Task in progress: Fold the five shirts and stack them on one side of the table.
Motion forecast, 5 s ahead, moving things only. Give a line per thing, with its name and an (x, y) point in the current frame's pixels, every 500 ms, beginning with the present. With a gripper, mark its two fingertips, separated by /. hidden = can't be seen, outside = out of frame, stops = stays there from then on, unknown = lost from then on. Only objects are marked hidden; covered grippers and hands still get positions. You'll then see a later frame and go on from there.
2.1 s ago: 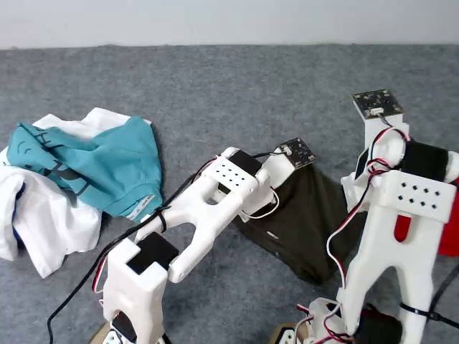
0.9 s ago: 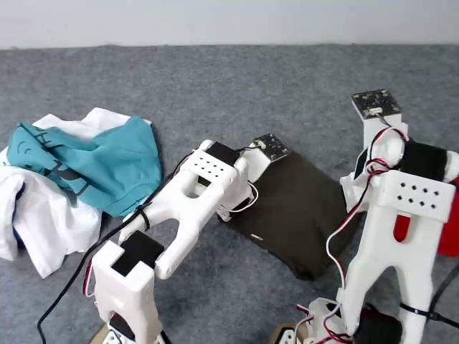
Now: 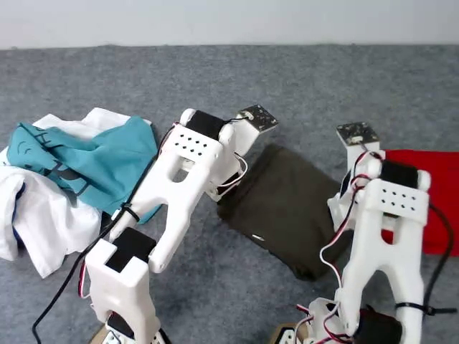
dark olive folded shirt: (288, 211) (288, 211) (288, 211) (287, 207) (289, 197) (292, 183) (292, 183) (292, 183) (295, 179) (298, 175) (303, 168)
left gripper: (219, 192)/(207, 181) (219, 192)/(207, 181) (219, 192)/(207, 181) (219, 192)/(207, 181) (218, 197)/(205, 182) (217, 206)/(202, 186) stops
right gripper: (336, 231)/(349, 220) (328, 244)/(341, 233) (326, 249)/(335, 242) (325, 238)/(332, 234) (329, 223)/(335, 219) (337, 204)/(344, 200) (336, 202)/(350, 191) (333, 214)/(345, 204) (336, 201)/(345, 195) (339, 188)/(345, 185) (339, 181)/(345, 177)

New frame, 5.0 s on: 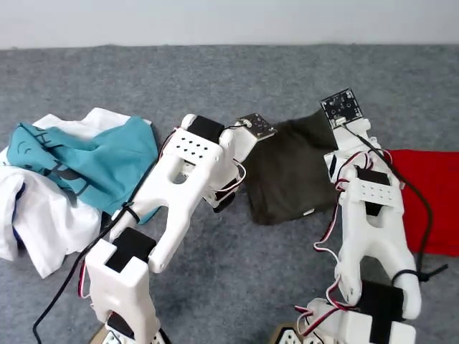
dark olive folded shirt: (303, 168) (331, 145) (388, 181) (404, 203) (405, 208) (403, 209) (402, 211) (401, 213) stops
left gripper: (216, 209)/(202, 187) (216, 209)/(202, 187) (220, 212)/(206, 190) (224, 214)/(209, 193) (215, 211)/(201, 189) (202, 205)/(188, 183) stops
right gripper: (339, 181)/(345, 177) (366, 162)/(372, 159) (426, 209)/(431, 209) (443, 243)/(448, 245) (441, 245)/(451, 246) (434, 216)/(447, 214) (423, 189)/(436, 184) (415, 188)/(427, 182) (408, 183)/(419, 176) (402, 174)/(412, 168) (393, 180)/(402, 173)

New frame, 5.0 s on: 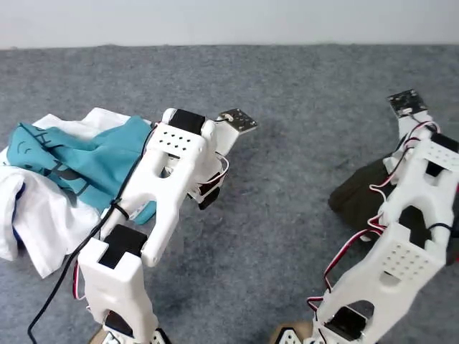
teal printed shirt: (97, 166) (97, 166) (97, 166) (97, 166) (97, 166) (97, 167) (97, 166) (99, 156) (113, 168) stops
left gripper: (202, 207)/(188, 185) (202, 207)/(188, 185) (188, 201)/(171, 181) (120, 189)/(98, 179) (120, 199)/(99, 189) (135, 211)/(114, 201) (128, 203)/(121, 199) (146, 159)/(141, 156) (171, 159)/(161, 150) (153, 183)/(137, 173) (149, 188)/(133, 178)
right gripper: (393, 180)/(402, 173) (400, 177)/(409, 171) (428, 169)/(438, 162) (378, 195)/(390, 186) (351, 201)/(364, 191) (348, 211)/(361, 200) (348, 213)/(361, 201) (348, 213)/(361, 201) (348, 213)/(361, 201) (362, 188)/(376, 177) (340, 178)/(353, 167)

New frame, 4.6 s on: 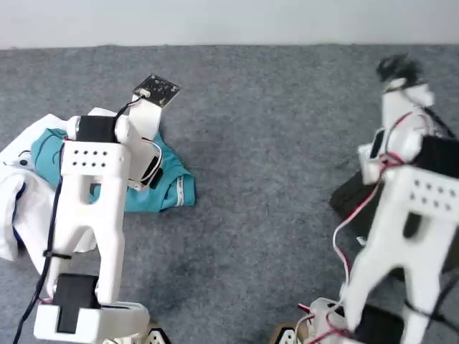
left gripper: (149, 188)/(133, 177) (149, 189)/(133, 178) (149, 189)/(133, 178) (158, 211)/(142, 202) (154, 191)/(146, 187) (159, 189)/(150, 183) (167, 195)/(153, 186) (174, 201)/(156, 188) (160, 185)/(151, 179) (160, 172)/(154, 168) (193, 161)/(182, 154)
right gripper: (365, 183)/(379, 172) (333, 177)/(347, 165) (307, 178)/(321, 167) (304, 187)/(318, 176) (303, 188)/(317, 177) (303, 195)/(316, 183) (302, 204)/(315, 191) (302, 212)/(314, 198) (302, 214)/(314, 200) (302, 215)/(314, 202) (303, 224)/(314, 209)

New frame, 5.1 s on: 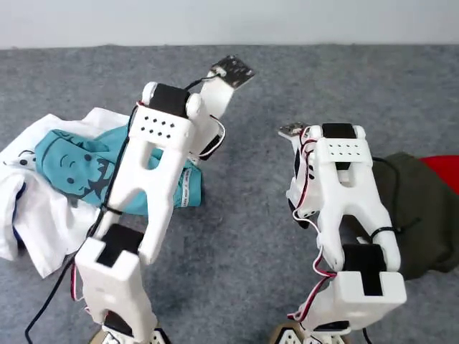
teal printed shirt: (119, 171) (118, 171) (117, 171) (129, 169) (192, 175) (236, 180) (208, 185) (180, 189) (174, 191) stops
left gripper: (201, 159)/(189, 150) (181, 172)/(165, 164) (166, 182)/(149, 174) (177, 175)/(171, 171) (216, 151)/(210, 147) (235, 136)/(228, 131) (175, 150)/(167, 145) (114, 165)/(105, 160) (140, 148)/(124, 144) (173, 153)/(158, 147) (204, 165)/(190, 158)
right gripper: (303, 226)/(313, 211) (303, 226)/(313, 211) (303, 226)/(313, 211) (304, 226)/(314, 211) (308, 226)/(319, 210) (314, 224)/(325, 209) (326, 217)/(337, 204) (338, 211)/(350, 198) stops

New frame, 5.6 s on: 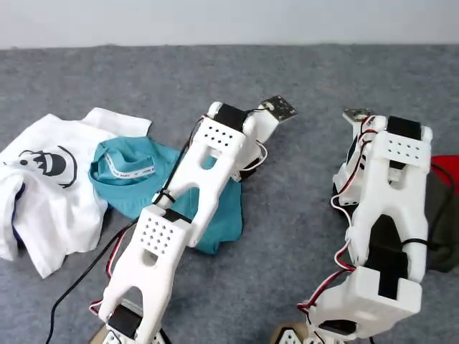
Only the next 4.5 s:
teal printed shirt: (174, 191) (174, 191) (174, 191) (173, 190) (172, 186) (161, 173) (146, 158) (141, 164) (146, 187) (147, 188)
left gripper: (240, 179)/(229, 170) (247, 186)/(232, 173) (246, 191)/(230, 174) (240, 185)/(232, 177) (239, 167)/(234, 163) (184, 135)/(179, 132) (115, 99)/(110, 99) (85, 106)/(77, 106) (106, 164)/(93, 161) (113, 186)/(98, 182)
right gripper: (340, 211)/(352, 199) (340, 211)/(352, 199) (339, 211)/(351, 199) (339, 211)/(351, 199) (339, 211)/(351, 199) (337, 217)/(349, 204) (335, 224)/(347, 210) (313, 209)/(325, 196) (253, 177)/(267, 165) (210, 172)/(224, 158)

